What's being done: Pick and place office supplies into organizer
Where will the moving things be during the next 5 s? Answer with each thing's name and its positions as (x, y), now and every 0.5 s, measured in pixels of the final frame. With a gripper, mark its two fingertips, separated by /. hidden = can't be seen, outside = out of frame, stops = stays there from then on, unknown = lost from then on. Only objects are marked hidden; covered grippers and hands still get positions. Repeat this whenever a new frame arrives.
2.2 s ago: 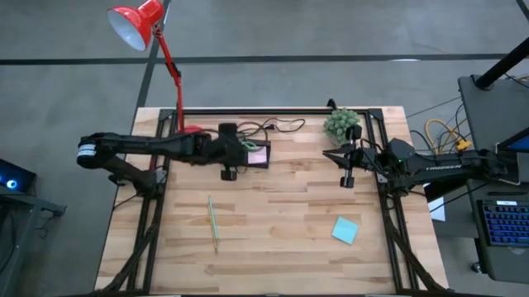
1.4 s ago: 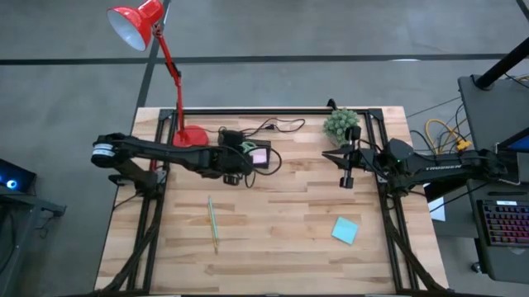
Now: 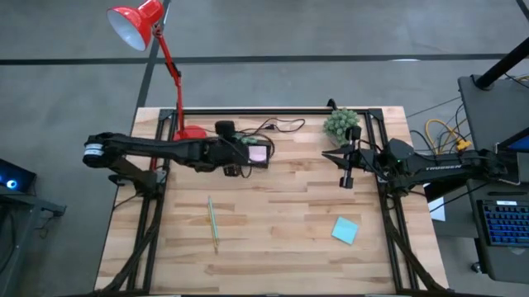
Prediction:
robot's left gripper: (241, 139)/(241, 139) (235, 132)/(235, 133) (235, 129)/(235, 130) (236, 129)/(236, 130) (235, 128)/(237, 132) (235, 128)/(237, 132) (236, 127)/(238, 131) (241, 132)/(242, 136) (238, 130)/(240, 135) (238, 163)/(238, 168) (227, 190)/(229, 194)

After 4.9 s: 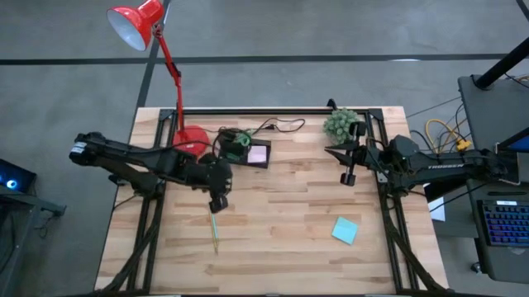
teal pencil: (213, 220) (213, 220) (213, 220) (213, 220) (213, 220) (213, 220) (213, 220) (213, 220) (213, 220) (213, 220) (224, 221)
robot's left gripper: (231, 183)/(232, 188) (218, 207)/(221, 210) (211, 230)/(215, 232) (219, 242)/(224, 244) (220, 253)/(224, 254) (216, 251)/(221, 251) (216, 247)/(220, 247) (217, 248)/(221, 248) (217, 250)/(221, 250) (215, 252)/(219, 252) (216, 252)/(217, 252)

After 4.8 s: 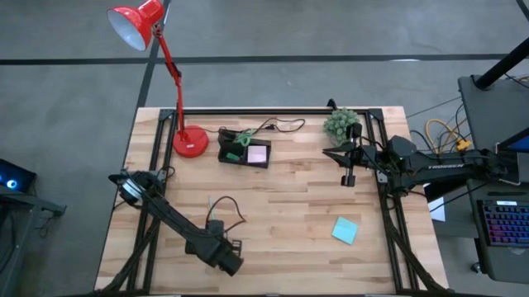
yellow pencil: (212, 229) (214, 229) (211, 227) (215, 216) (222, 193) (226, 170) (229, 156) (235, 136) (237, 123) (235, 121) (232, 125)
teal pencil: (213, 220) (241, 221) (258, 227) (270, 230) (278, 231) stops
robot's left gripper: (215, 252)/(218, 252) (215, 253)/(215, 253) (211, 252)/(212, 252) (216, 247)/(216, 247) (229, 218)/(229, 218) (214, 195)/(214, 195) (217, 178)/(217, 178) (220, 153)/(220, 153) (233, 134)/(233, 134) stops

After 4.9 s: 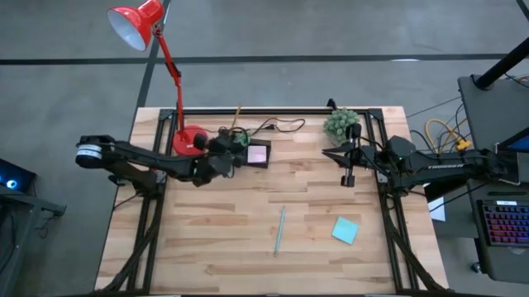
yellow pencil: (233, 125) (229, 126) (229, 126) (232, 126) (235, 133) stops
robot's left gripper: (230, 134)/(230, 134) (225, 133)/(226, 133) (229, 130)/(230, 130) (231, 131)/(231, 131) (231, 131)/(233, 132) (230, 130)/(233, 132) (236, 130)/(240, 133) (261, 164)/(263, 169) (277, 197)/(278, 199) (279, 220)/(280, 221) (279, 221)/(282, 223)

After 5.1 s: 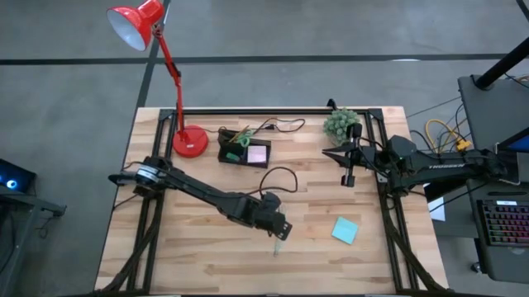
robot's left gripper: (280, 219)/(283, 221) (295, 225)/(295, 225) (302, 228)/(307, 232) (291, 230)/(296, 234) (283, 235)/(286, 237) (279, 232)/(283, 234) (282, 231)/(289, 235) (280, 227)/(287, 231) (279, 229)/(285, 233) (280, 230)/(282, 231) (277, 236)/(279, 237)

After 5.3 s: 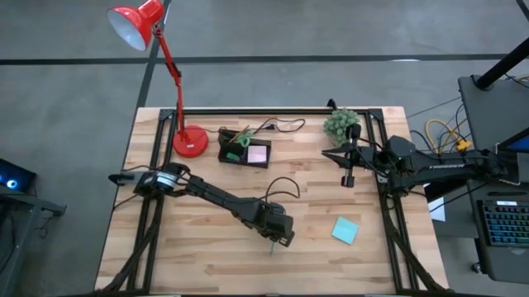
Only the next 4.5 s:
robot's left gripper: (275, 237)/(277, 239) (274, 238)/(275, 238) (276, 238)/(276, 238) (279, 237)/(279, 237) (280, 237)/(280, 237) (281, 236)/(283, 237) (298, 240)/(302, 243) (299, 227)/(302, 231) (302, 220)/(307, 227) (281, 225)/(290, 233)

